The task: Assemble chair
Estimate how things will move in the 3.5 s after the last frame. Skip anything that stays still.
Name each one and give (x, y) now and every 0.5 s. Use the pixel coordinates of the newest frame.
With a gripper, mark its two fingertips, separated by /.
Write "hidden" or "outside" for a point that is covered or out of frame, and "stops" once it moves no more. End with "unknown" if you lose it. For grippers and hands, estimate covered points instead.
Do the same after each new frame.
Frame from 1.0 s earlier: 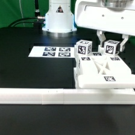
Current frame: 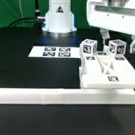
white chair assembly: (107, 69) (107, 69) (107, 69) (107, 68) (105, 68) (102, 68) (102, 68) (104, 68)
white cube nut with markers: (118, 47) (118, 47) (118, 47) (118, 47) (117, 48) (115, 48) (114, 48) (114, 47)
gripper: (109, 46)/(129, 51) (108, 45)/(134, 48) (106, 48)/(133, 48) (108, 51)/(128, 49) (112, 51)/(123, 50) (110, 50)/(122, 51) (103, 47)/(126, 50) (102, 40)/(129, 42)

